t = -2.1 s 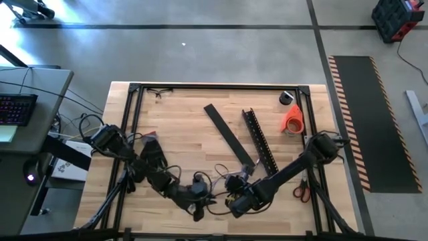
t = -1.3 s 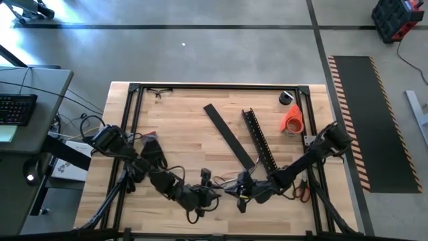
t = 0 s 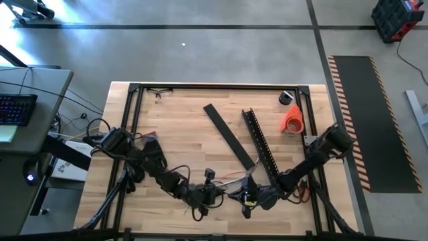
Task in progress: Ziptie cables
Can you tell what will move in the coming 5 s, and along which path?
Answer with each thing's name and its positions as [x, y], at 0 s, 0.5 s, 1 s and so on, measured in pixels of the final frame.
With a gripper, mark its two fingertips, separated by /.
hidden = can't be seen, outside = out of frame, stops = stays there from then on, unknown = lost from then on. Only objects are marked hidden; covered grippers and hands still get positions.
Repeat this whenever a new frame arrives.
black zip tie: [219, 188] [222, 191] [223, 193] [223, 193] [227, 193] [232, 194] [232, 196] [231, 197] [231, 197] [231, 197] [238, 197]
robot's right gripper: [228, 197]/[228, 197] [237, 205]/[237, 205] [227, 199]/[227, 193] [227, 197]/[227, 193] [229, 194]/[229, 194] [256, 197]/[256, 197] [277, 198]/[277, 198] [233, 208]/[234, 201] [225, 196]/[225, 193] [235, 201]/[235, 201] [261, 201]/[261, 201]

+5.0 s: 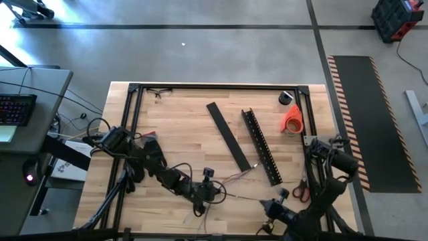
bundle of thin coloured cables: [217, 188] [217, 188] [217, 188] [217, 188] [216, 189] [215, 190] [214, 192] [213, 192] [211, 193] [207, 195] [203, 196]
black zip tie: [238, 197] [239, 198] [239, 199] [238, 199] [237, 200] [234, 203] [231, 206] [230, 204] [221, 212] [211, 221] [207, 224]
robot's left gripper: [221, 191]/[221, 191] [221, 191]/[221, 191] [220, 191]/[220, 191] [220, 192]/[220, 192] [220, 192]/[220, 192] [218, 193]/[218, 193] [214, 189]/[213, 194] [210, 189]/[210, 197] [210, 192]/[210, 198] [195, 200]/[195, 200] [192, 200]/[192, 200]
robot's right gripper: [261, 201]/[261, 201] [269, 204]/[271, 200] [260, 215]/[262, 203] [227, 201]/[229, 193] [223, 194]/[224, 193] [230, 203]/[230, 203] [226, 209]/[226, 204] [234, 209]/[233, 196] [252, 217]/[250, 202] [245, 208]/[243, 195] [241, 193]/[241, 183]

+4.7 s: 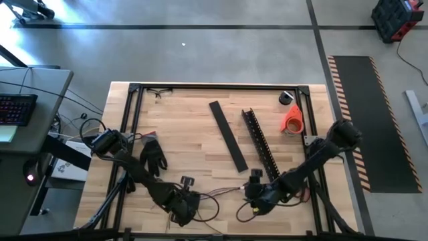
bundle of thin coloured cables: [203, 196] [203, 196] [215, 194] [224, 198] [232, 204] [242, 203] [256, 174] [261, 149] stops
black zip tie: [207, 224] [207, 224] [214, 215] [219, 216] [225, 220] [229, 207] [233, 144] [230, 150] [231, 149] [232, 147] [234, 145]
robot's left gripper: [191, 199]/[191, 199] [192, 199]/[192, 200] [203, 189]/[202, 189] [204, 187]/[203, 194] [205, 192]/[204, 198] [203, 194]/[203, 194] [229, 128]/[229, 128] [245, 103]/[245, 103] [246, 102]/[246, 102] [243, 95]/[243, 95] [243, 109]/[243, 109]
robot's right gripper: [243, 199]/[243, 186] [240, 191]/[240, 186] [255, 195]/[255, 195] [262, 203]/[262, 203] [262, 210]/[262, 210] [274, 219]/[274, 219] [278, 202]/[278, 202] [279, 184]/[279, 184] [279, 187]/[279, 187] [280, 188]/[280, 188] [287, 180]/[287, 180]

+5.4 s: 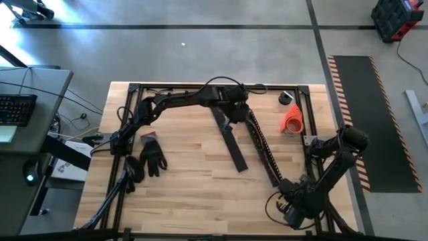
bundle of thin coloured cables: [263, 153] [264, 155] [264, 155] [263, 153] [257, 147] [241, 155] [221, 172] [221, 176] stops
black zip tie: [237, 145] [239, 150] [240, 150] [241, 151] [240, 157] [228, 175] [212, 201] [216, 205] stops
flat black duct cover: [228, 137] [228, 137] [228, 137] [225, 138] [210, 144] [202, 146] stops
slotted black cable duct: [261, 147] [262, 148] [262, 148] [261, 147] [253, 143] [236, 153] [216, 172] [215, 177] stops
robot's left gripper: [242, 121]/[242, 121] [235, 134]/[235, 134] [220, 131]/[220, 131] [209, 145]/[209, 145] [207, 148]/[207, 148] [200, 146]/[200, 146] [194, 161]/[194, 161] [188, 163]/[188, 163] [176, 155]/[176, 155] stops
robot's right gripper: [289, 193]/[290, 191] [280, 189]/[287, 178] [269, 176]/[277, 166] [261, 166]/[267, 159] [264, 160]/[264, 160] [247, 162]/[247, 162] [234, 180]/[234, 180] [230, 181]/[230, 179] [210, 164]/[209, 152] [197, 154]/[197, 141] [202, 153]/[202, 142]

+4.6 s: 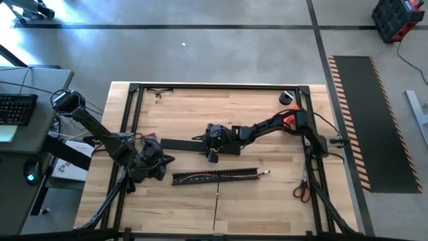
flat black duct cover: [200, 147] [201, 146] [205, 145] [212, 146] [213, 157] [214, 170] [214, 176] stops
robot's left gripper: [175, 159]/[175, 159] [175, 156]/[175, 156] [177, 155]/[177, 155] [173, 151]/[173, 151] [170, 148]/[170, 148] [168, 168]/[168, 168] [171, 179]/[171, 179] [172, 178]/[172, 178] [177, 182]/[177, 182] [178, 181]/[178, 181] [187, 175]/[187, 175]
robot's right gripper: [198, 154]/[198, 140] [203, 152]/[204, 144] [207, 149]/[207, 142] [213, 151]/[212, 143] [218, 158]/[218, 149] [214, 179]/[213, 170] [214, 180]/[213, 171] [215, 180]/[214, 171] stops

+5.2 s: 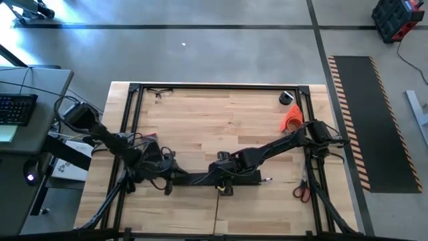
robot's left gripper: [190, 176]/[190, 176] [200, 185]/[200, 185] [201, 184]/[201, 189] [203, 184]/[201, 193] [205, 182]/[204, 190] [209, 183]/[208, 189] [213, 187]/[213, 188] [210, 186]/[210, 186] stops
robot's right gripper: [216, 182]/[216, 173] [216, 178]/[216, 178] [219, 177]/[219, 175] [215, 190]/[216, 173] [216, 191]/[217, 176] [217, 189]/[217, 179] [217, 189]/[217, 179] [217, 190]/[217, 179] [220, 189]/[219, 177] [240, 189]/[240, 184] [239, 181]/[239, 181]

